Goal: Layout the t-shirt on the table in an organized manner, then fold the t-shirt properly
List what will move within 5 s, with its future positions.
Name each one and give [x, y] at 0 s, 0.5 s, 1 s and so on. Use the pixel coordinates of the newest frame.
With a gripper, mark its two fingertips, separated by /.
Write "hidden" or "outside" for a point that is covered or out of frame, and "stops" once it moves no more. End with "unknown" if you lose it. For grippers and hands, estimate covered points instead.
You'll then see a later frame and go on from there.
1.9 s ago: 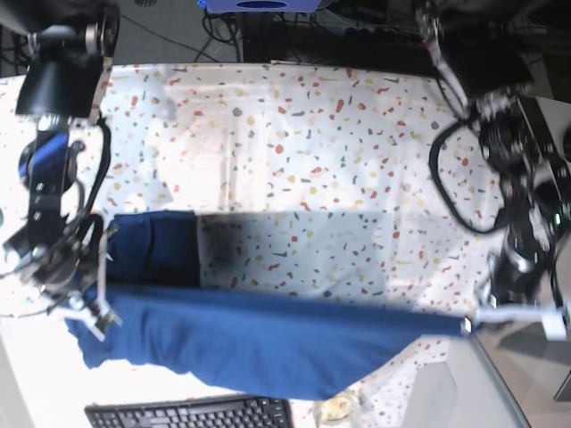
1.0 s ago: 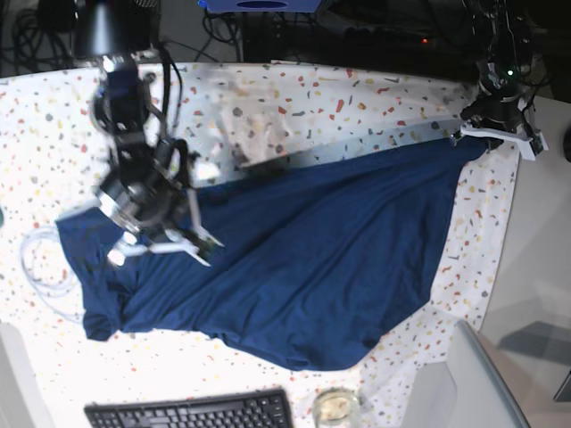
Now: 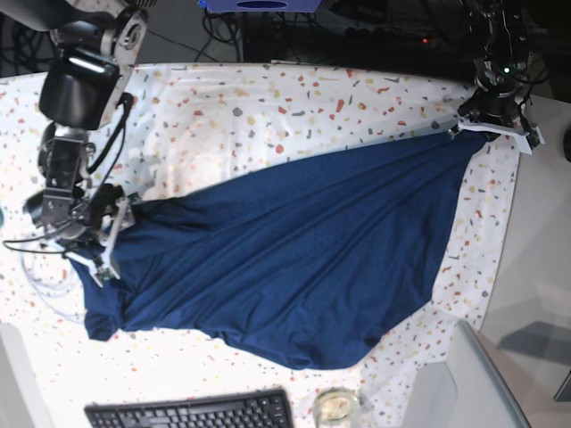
robot's right gripper: [126, 230]/[96, 242] [102, 231]/[91, 236] [134, 231]/[108, 244] [93, 216]/[91, 217] [115, 224]/[113, 227] [179, 268]/[158, 297] [134, 241]/[102, 259] [133, 251]/[108, 266] [120, 263]/[90, 281] [116, 253]/[114, 254] [54, 223]/[51, 224]

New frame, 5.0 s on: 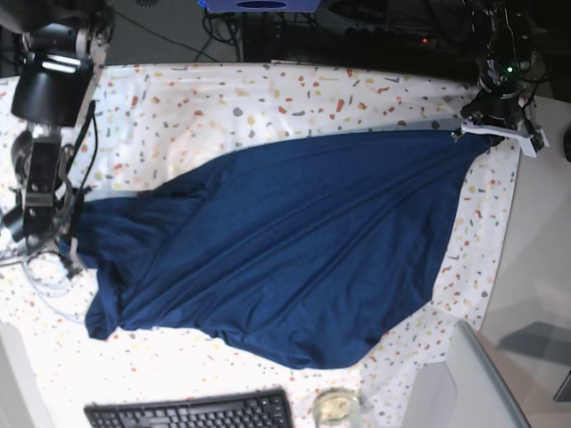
dark blue t-shirt: [289, 245] [280, 241] [278, 239] [287, 242] [294, 244] stops
robot's right gripper: [55, 228]/[53, 230] [68, 147]/[66, 149] [107, 197]/[104, 199] [214, 261]/[212, 264] [153, 237]/[124, 255] [151, 215]/[131, 225] [133, 234]/[131, 235] [264, 346]/[240, 375] [127, 269]/[99, 276] [122, 268]/[95, 274] [140, 262]/[115, 264]

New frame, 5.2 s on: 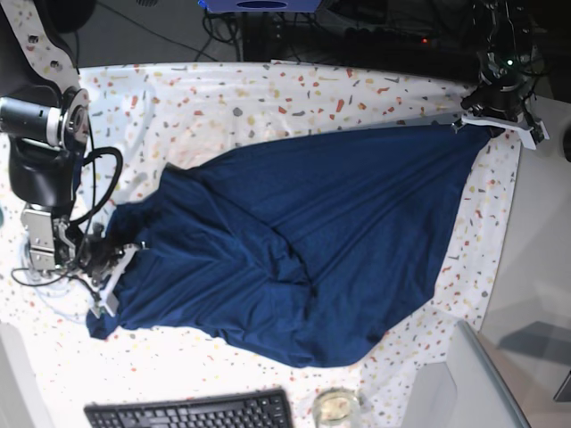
dark blue t-shirt: [294, 243] [274, 222] [273, 222] [271, 221] [266, 214] [260, 207] [258, 201] [258, 200] [258, 200] [258, 207] [257, 232]
robot's left gripper: [500, 129]/[499, 129] [501, 124]/[500, 125] [501, 123]/[500, 124] [500, 123]/[500, 123] [501, 123]/[500, 123] [501, 123]/[500, 124] [502, 126]/[502, 126] [502, 125]/[502, 126] [501, 126]/[500, 126] [503, 126]/[502, 127] [510, 223]/[509, 224]
robot's right gripper: [129, 264]/[127, 264] [91, 230]/[89, 231] [104, 210]/[87, 215] [80, 202]/[78, 202] [42, 191]/[41, 191] [55, 143]/[54, 143] [77, 102]/[77, 102] [71, 118]/[33, 113] [107, 118]/[70, 116] [75, 119]/[73, 119] [50, 197]/[49, 197]

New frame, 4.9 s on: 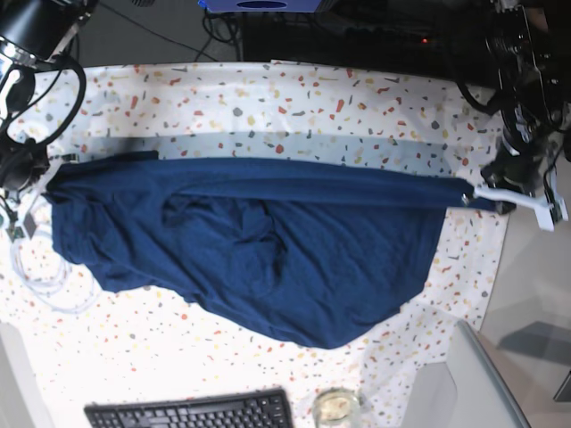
dark blue t-shirt: [257, 235] [255, 219] [252, 203] stops
robot's left gripper: [507, 205]/[506, 206] [502, 186]/[501, 186] [490, 137]/[490, 137] [486, 122]/[485, 123] [488, 121]/[487, 122] [486, 116]/[485, 116] [505, 103]/[473, 123] [528, 105]/[527, 105] [526, 104]/[526, 104] [522, 93]/[522, 93] [522, 94]/[522, 94]
robot's right gripper: [51, 189]/[50, 190] [53, 162]/[52, 162] [81, 115]/[79, 115] [54, 148]/[33, 146] [59, 141]/[58, 141] [40, 148]/[39, 147] [58, 256]/[56, 256] [143, 313]/[107, 313] [124, 302]/[85, 302] [121, 297]/[119, 297] [114, 341]/[112, 341]

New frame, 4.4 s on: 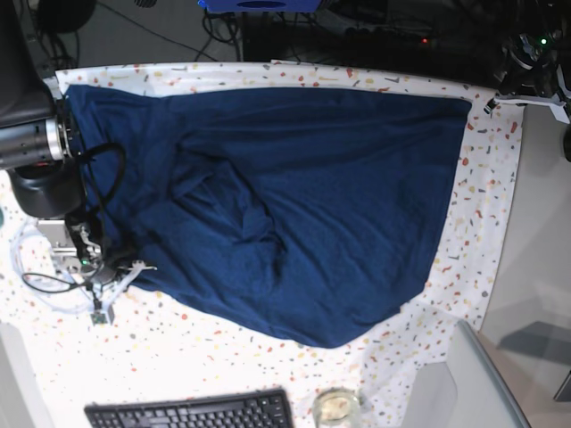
robot's left gripper: [522, 96]/[522, 96] [521, 94]/[521, 94] [521, 96]/[521, 96] [523, 110]/[523, 110] [522, 107]/[522, 107] [523, 102]/[523, 102] [524, 102]/[523, 102] [520, 95]/[520, 95] stops
robot's right gripper: [122, 290]/[119, 290] [112, 340]/[110, 340] [123, 330]/[121, 330] [179, 242]/[172, 244] [144, 309]/[116, 307] [135, 280]/[135, 280] [151, 286]/[123, 285] [136, 276]/[136, 276] [133, 312]/[132, 312] [147, 284]/[126, 282] [134, 282]/[134, 282]

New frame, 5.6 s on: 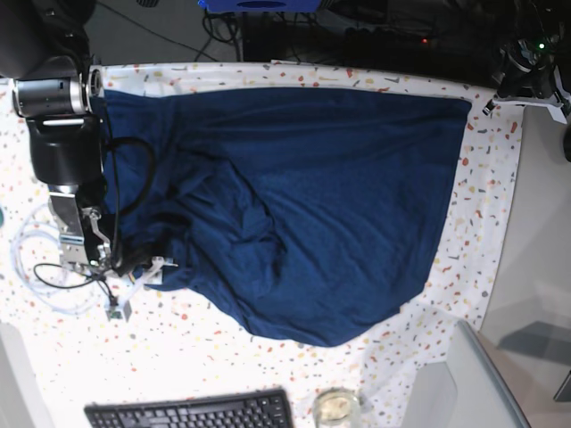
robot's right gripper: [157, 278]/[128, 275] [141, 282]/[139, 282] [131, 319]/[129, 319] [166, 272]/[165, 272] [232, 218]/[203, 229] [172, 262]/[145, 264] [159, 258]/[157, 258] [155, 287]/[153, 287] [182, 276]/[156, 282] [184, 247]/[156, 248] [186, 250]/[159, 247]

